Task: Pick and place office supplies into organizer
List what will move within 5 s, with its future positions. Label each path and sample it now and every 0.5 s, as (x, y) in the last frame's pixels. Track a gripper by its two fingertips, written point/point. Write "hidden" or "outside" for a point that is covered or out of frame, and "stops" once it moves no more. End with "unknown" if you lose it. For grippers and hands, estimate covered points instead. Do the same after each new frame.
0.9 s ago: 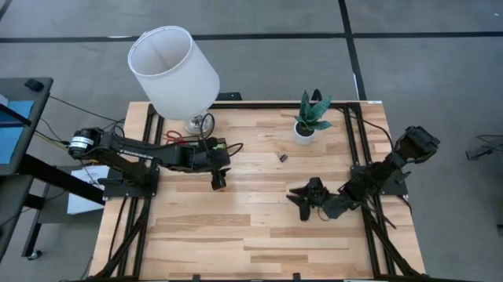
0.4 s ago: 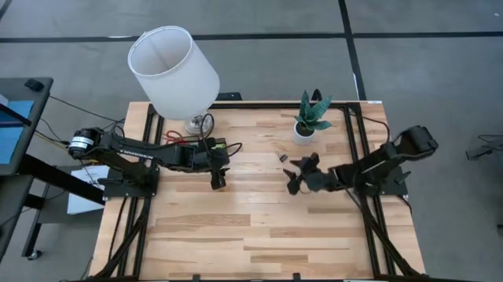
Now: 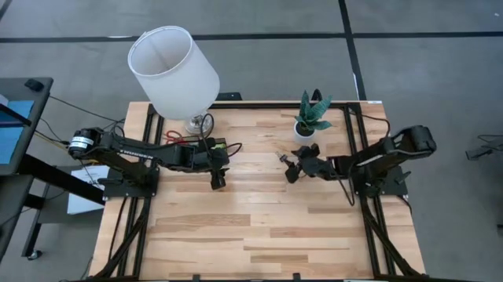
black binder clip: (282, 157) (282, 157) hidden hidden hidden hidden hidden hidden hidden (193, 162) (193, 162)
robot's left gripper: (227, 159)/(229, 168) (227, 159)/(229, 168) (223, 159)/(226, 168) (223, 159)/(225, 168) (226, 164)/(228, 173) (208, 130)/(212, 140) (189, 100)/(196, 110) (187, 101)/(194, 112) (187, 101)/(194, 112) (185, 104)/(193, 114) (160, 119)/(166, 128)
robot's right gripper: (283, 159)/(291, 152) (278, 163)/(285, 155) (273, 161)/(281, 153) (273, 161)/(277, 157) (263, 164)/(266, 160) (239, 160)/(242, 155) (200, 159)/(203, 154) (191, 156)/(194, 151) (189, 158)/(195, 148) (202, 169)/(207, 160) (259, 155)/(262, 146)

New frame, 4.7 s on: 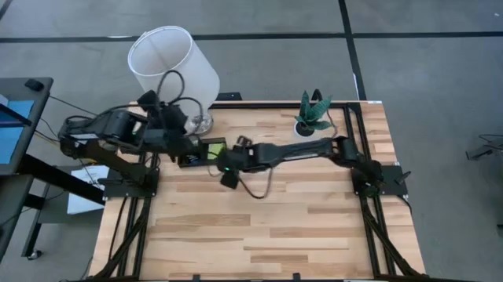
robot's left gripper: (180, 105)/(187, 115) (161, 135)/(167, 143) (187, 153)/(189, 163) (198, 167)/(199, 176) (199, 170)/(200, 179) stops
robot's right gripper: (225, 166)/(228, 157) (281, 152)/(285, 144) (298, 175)/(299, 169) (310, 175)/(310, 168) stops

